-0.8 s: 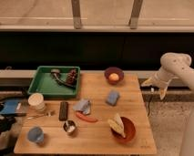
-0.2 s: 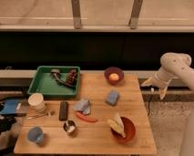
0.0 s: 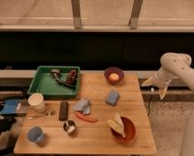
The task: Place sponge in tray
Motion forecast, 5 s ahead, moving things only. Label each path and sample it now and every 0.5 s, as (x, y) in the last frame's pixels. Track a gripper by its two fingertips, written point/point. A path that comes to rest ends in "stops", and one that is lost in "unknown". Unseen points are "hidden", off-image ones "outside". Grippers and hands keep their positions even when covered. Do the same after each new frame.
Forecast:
robot gripper: (141, 85)/(162, 99) (141, 85)/(162, 99) (141, 85)/(162, 99) (131, 86)/(152, 97) (121, 86)/(142, 96) (112, 89)/(132, 96) (102, 94)/(123, 98) (102, 95)/(121, 100) (103, 96)/(123, 100) (106, 97)/(120, 101) (108, 97)/(118, 100)

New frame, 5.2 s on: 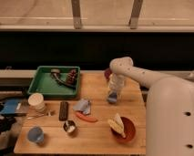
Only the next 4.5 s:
blue sponge: (113, 96) (110, 85) (99, 76) (88, 73) (84, 73) (79, 73) (66, 74) (56, 75) (52, 77) (51, 80)
robot gripper: (108, 96)/(118, 99) (104, 85)/(114, 89) (93, 76)/(103, 79) (82, 73)/(93, 75) (78, 73)/(89, 75) (73, 73)/(84, 74) (60, 75)/(71, 75) (50, 77)/(62, 75) (46, 80)/(58, 77) (45, 83)/(56, 79)

